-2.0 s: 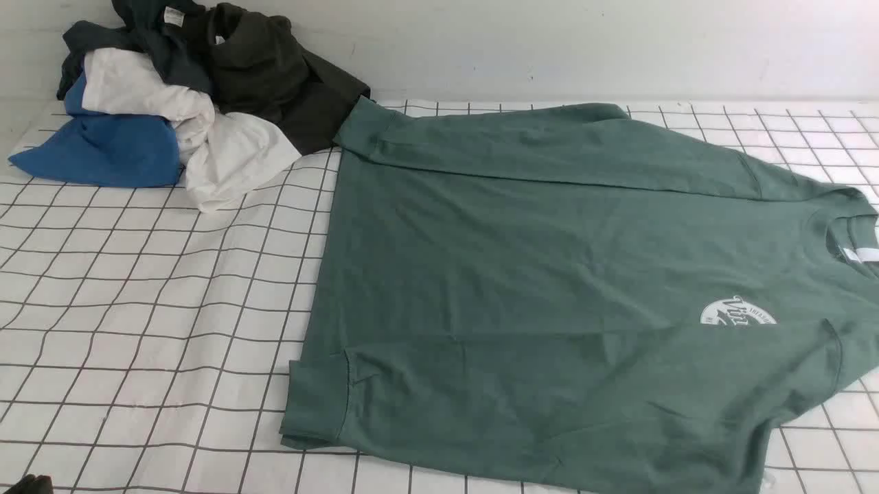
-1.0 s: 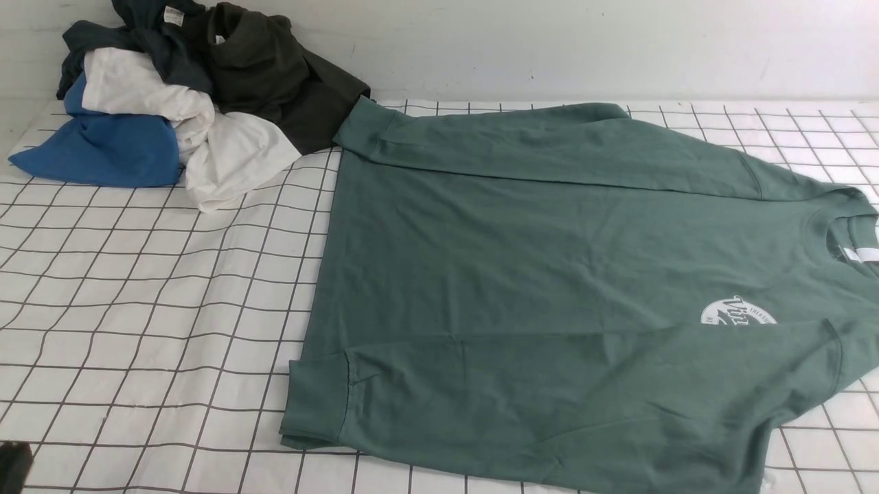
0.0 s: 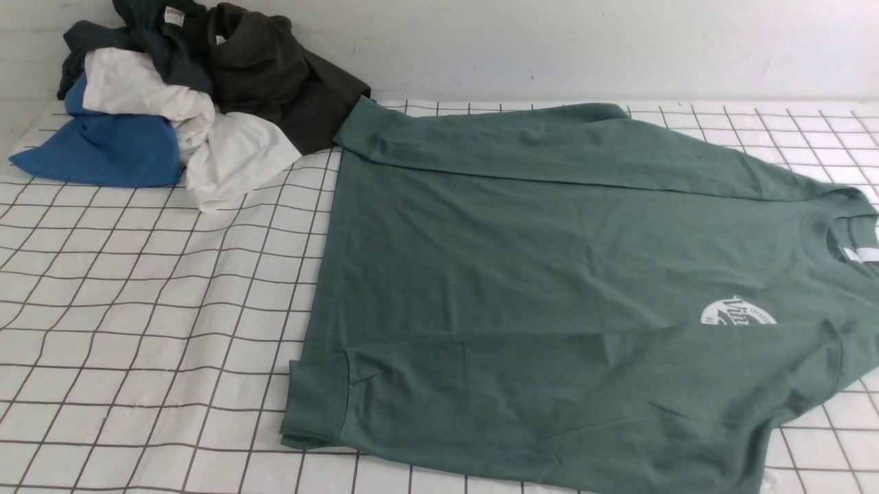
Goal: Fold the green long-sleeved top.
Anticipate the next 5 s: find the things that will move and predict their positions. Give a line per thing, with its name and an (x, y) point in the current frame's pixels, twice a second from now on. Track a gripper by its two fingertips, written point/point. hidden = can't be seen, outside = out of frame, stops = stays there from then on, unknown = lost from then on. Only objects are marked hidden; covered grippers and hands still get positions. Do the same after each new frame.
robot's left gripper: outside (227, 338)/(235, 339) (290, 364)/(320, 372) (310, 278)/(313, 279) (350, 198)/(353, 199) (349, 178)/(353, 180) (312, 124)/(347, 125) (320, 123)/(352, 120) (339, 128)/(349, 127) (348, 82)/(348, 82) (332, 91)/(332, 91)
robot's right gripper: outside (836, 396)/(836, 396) (690, 351)/(691, 351) (687, 357)/(687, 357) (687, 354)/(688, 354) (684, 361)/(684, 361) (648, 403)/(648, 403) (603, 408)/(604, 408) (590, 427)/(590, 427) (584, 424)/(584, 424) (681, 358)/(681, 358)

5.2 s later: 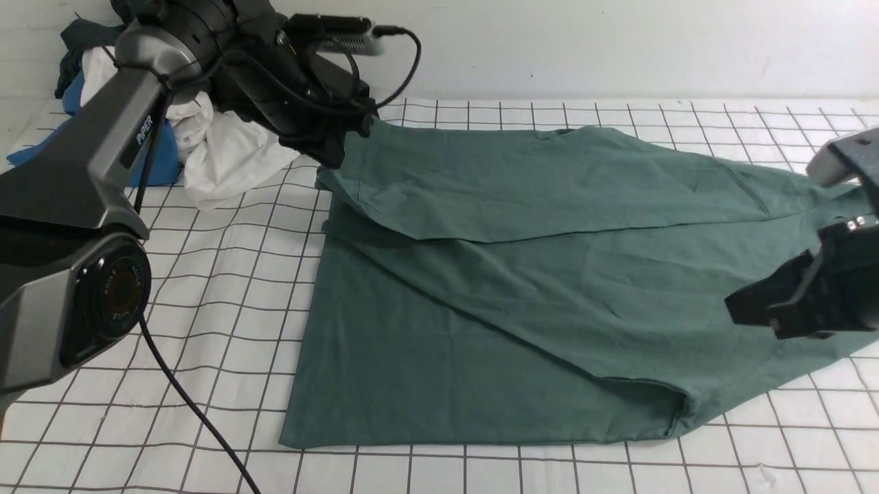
green long-sleeved top: (563, 284) (563, 284) (563, 285) (567, 279) (573, 269) (580, 258) (580, 256) (571, 238) (571, 232) stops
robot's left gripper: (340, 160)/(340, 160) (365, 109)/(365, 109) (318, 242)/(326, 245) (326, 323)/(357, 352) (302, 429)/(307, 447) (276, 326)/(276, 326) (272, 322)/(272, 322) (250, 322)/(250, 322) (280, 124)/(281, 124) (331, 130)/(335, 131) (335, 116)/(356, 122)
robot's right gripper: (732, 309)/(732, 308) (717, 329)/(718, 329) (698, 338)/(699, 338) (697, 339)/(697, 339) (690, 344)/(690, 343) (744, 386)/(755, 360) (775, 400)/(780, 376) (858, 308)/(859, 307) (810, 190)/(810, 189) (741, 149)/(747, 142) (757, 122)/(764, 119)

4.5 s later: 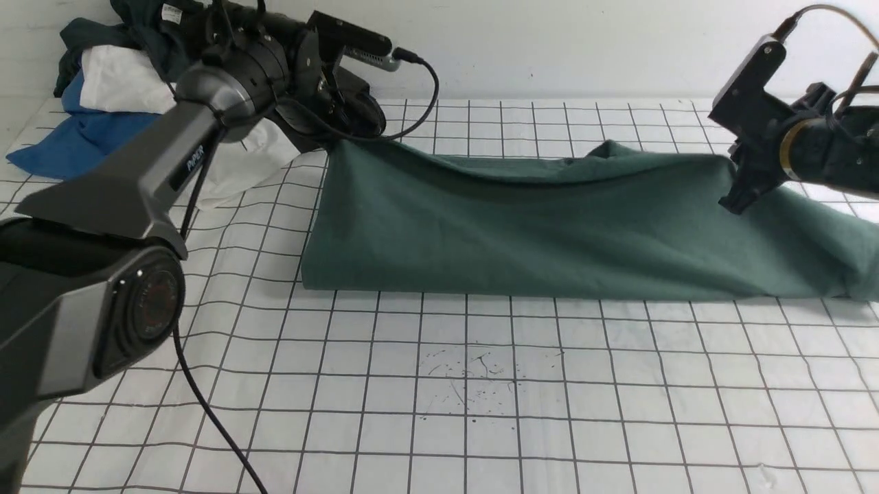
green long-sleeved top: (571, 225) (572, 230) (573, 231) (573, 231) (573, 231) (573, 231) (573, 231) (573, 231) (581, 227) (570, 219) (524, 218)
robot's left gripper: (331, 130)/(335, 131) (335, 116)/(356, 122) (419, 215)/(419, 215) (416, 216)/(416, 216) (414, 119)/(414, 119) (348, 214)/(348, 214) (315, 230)/(315, 230) (203, 194)/(203, 194) outside (36, 360)/(37, 360) (54, 352)/(54, 352)
robot's right gripper: (741, 149)/(747, 142) (757, 122)/(764, 119) (573, 213)/(573, 213) (653, 129)/(653, 129) outside (794, 280)/(799, 279) outside outside outside (835, 71)/(840, 71) (422, 146)/(425, 146)

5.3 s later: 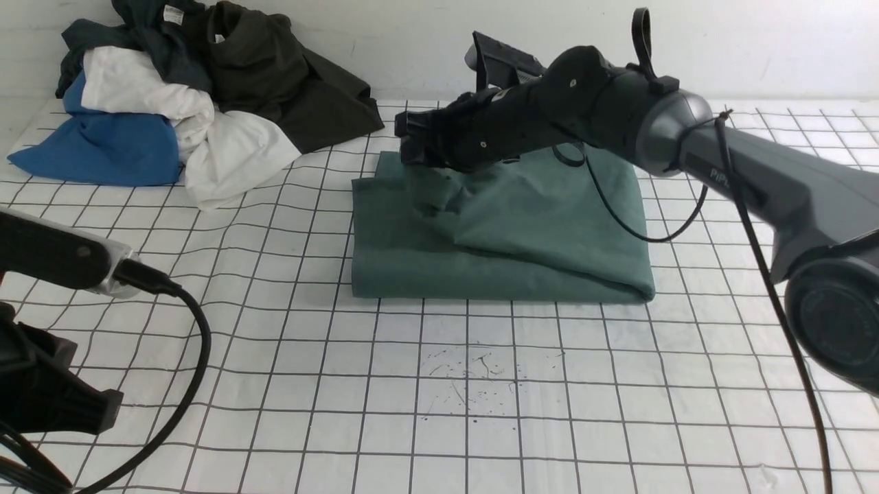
robot's left gripper: (57, 351)/(57, 351) (60, 347)/(60, 347) (92, 348)/(92, 348) (369, 187)/(369, 187) (395, 235)/(395, 235) (277, 3)/(277, 3) (35, 165)/(35, 165) outside outside stops
robot's right gripper: (399, 153)/(410, 156) (388, 134)/(407, 134) (496, 190)/(496, 190) (571, 167)/(572, 167) (600, 158)/(600, 158) (650, 28)/(650, 28) outside outside outside outside outside

